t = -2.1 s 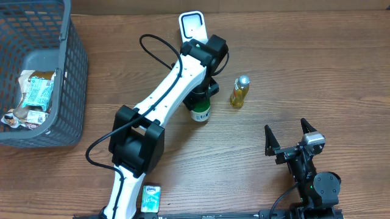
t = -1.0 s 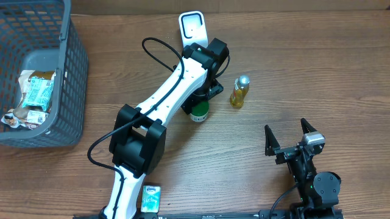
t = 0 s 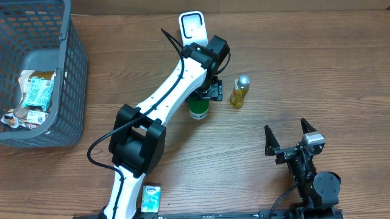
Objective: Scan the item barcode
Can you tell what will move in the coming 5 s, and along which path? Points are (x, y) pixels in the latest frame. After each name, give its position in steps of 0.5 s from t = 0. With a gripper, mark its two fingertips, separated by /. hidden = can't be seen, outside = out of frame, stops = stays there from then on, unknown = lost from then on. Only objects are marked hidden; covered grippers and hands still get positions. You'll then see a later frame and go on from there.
green-lidded jar: (198, 107) (198, 107) (201, 112) (202, 115) stops
small teal tissue pack: (151, 199) (151, 199) (151, 199) (151, 199) (151, 199) (151, 199) (151, 199) (151, 199) (151, 199) (158, 181) (159, 160)
robot's left gripper: (188, 98)/(212, 98) (189, 104)/(208, 104) (194, 107)/(212, 108) (188, 115)/(216, 112) (173, 112)/(203, 110) (175, 137)/(175, 137) (148, 182)/(148, 182) (147, 205)/(147, 205) (150, 203)/(152, 202) (154, 195)/(158, 194) (155, 145)/(158, 144)

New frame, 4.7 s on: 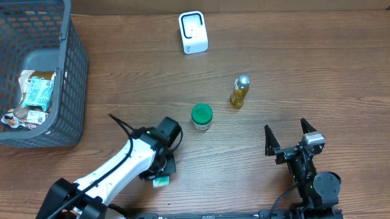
small teal tissue pack: (161, 174) (158, 150) (158, 150) (158, 150) (157, 148) (155, 142) (154, 139) (154, 139) (154, 139) (152, 136) (149, 131)
robot's left gripper: (158, 174)/(161, 174) (149, 132)/(153, 131) (147, 138)/(157, 135) (148, 156)/(156, 154) (150, 151)/(157, 150) (142, 127)/(152, 125) (142, 134)/(153, 132) (144, 142)/(151, 141) (144, 143)/(152, 141) (144, 144)/(151, 142) (147, 142)/(147, 142)

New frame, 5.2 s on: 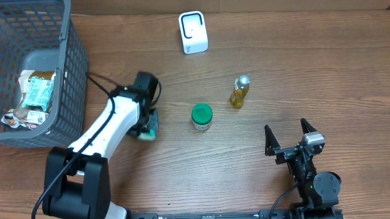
small teal tissue pack: (147, 128) (144, 121) (140, 114) (140, 114) (141, 116) (142, 117) (144, 116) (147, 114) (171, 109) (177, 107) (177, 106)
robot's left gripper: (141, 130)/(141, 130) (135, 112)/(136, 112) (138, 116)/(139, 117) (136, 115)/(143, 119) (126, 105)/(149, 108) (123, 110)/(149, 112) (133, 117)/(150, 119) (143, 116)/(150, 116) (172, 109)/(180, 110) (173, 107)/(181, 107) (170, 105)/(185, 106)

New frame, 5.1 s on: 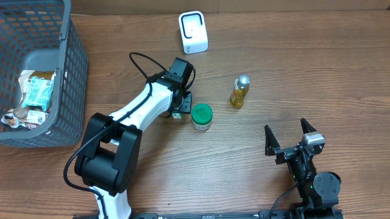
robot's left gripper: (170, 105)/(185, 106) (174, 104)/(182, 105) (176, 101)/(183, 101) (169, 97)/(183, 97) (164, 71)/(184, 72) (149, 57)/(170, 56) (68, 35)/(106, 25) outside/(44, 26) outside/(24, 49) (6, 92)/(41, 84) (20, 98)/(52, 90)

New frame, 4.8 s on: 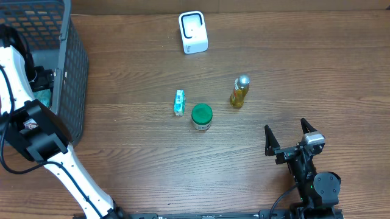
teal plastic packet: (38, 92) (38, 95) (38, 97) (22, 78) (9, 50) (35, 35) (72, 42) (103, 63) (133, 83) (149, 89) (156, 87)
brown and cream snack bag: (30, 100) (31, 101) (32, 101) (19, 78) (8, 48) (38, 34) (76, 44) (104, 65) (131, 87) (140, 97) (137, 98)
robot's left gripper: (20, 99)/(52, 91) (26, 103)/(56, 95) (36, 106)/(48, 103) (25, 92)/(33, 89) outside (24, 20)/(30, 15) (104, 18)/(110, 15) (135, 63)/(140, 60) (141, 90)/(145, 88) (139, 95)/(148, 89) (133, 95)/(153, 85)

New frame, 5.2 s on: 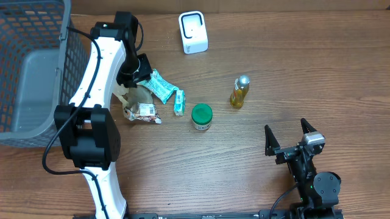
brown and cream snack bag: (135, 99) (138, 99) (132, 104) (132, 104) (131, 101) (129, 101) (126, 101) stops
robot's left gripper: (137, 86)/(146, 82) (131, 112)/(140, 110) (121, 118)/(135, 116) (118, 102)/(126, 101) (118, 103)/(126, 102) (135, 71)/(135, 71) (173, 74)/(173, 74) (175, 75)/(175, 75) (170, 82)/(170, 82) (164, 95)/(164, 95) (156, 74)/(156, 74)

